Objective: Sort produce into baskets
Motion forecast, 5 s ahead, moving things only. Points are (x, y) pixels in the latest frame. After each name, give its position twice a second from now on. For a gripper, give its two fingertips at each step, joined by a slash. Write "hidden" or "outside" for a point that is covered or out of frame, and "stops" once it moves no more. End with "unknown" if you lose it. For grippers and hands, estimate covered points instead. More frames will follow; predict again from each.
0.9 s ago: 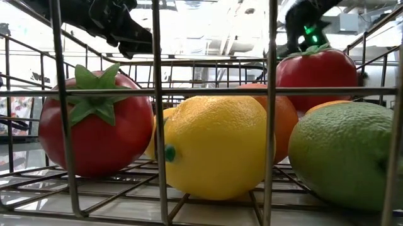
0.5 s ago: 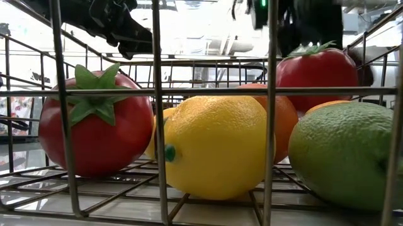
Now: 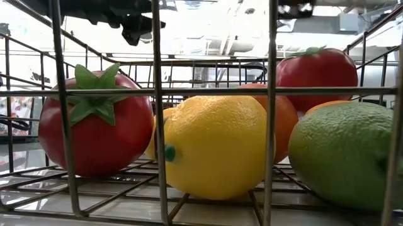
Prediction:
dark purple-red mango: hidden (275, 19) (215, 76) (167, 121) stops
yellow lemon: (215, 147) (215, 147) (110, 142) (26, 139) stops
robot's left gripper: (165, 26)/(160, 12) (153, 2)/outside outside outside outside (116, 27)/(110, 13) (104, 31)/(100, 18) (107, 52)/(102, 42) (102, 59)/(96, 55) stops
robot's right gripper: outside outside/(263, 19) outside/(265, 31) outside/(273, 2) (298, 2)/(289, 26) (307, 25)/(299, 43) (321, 28)/(311, 48) (318, 42)/(308, 61) (318, 48)/(308, 69) stops

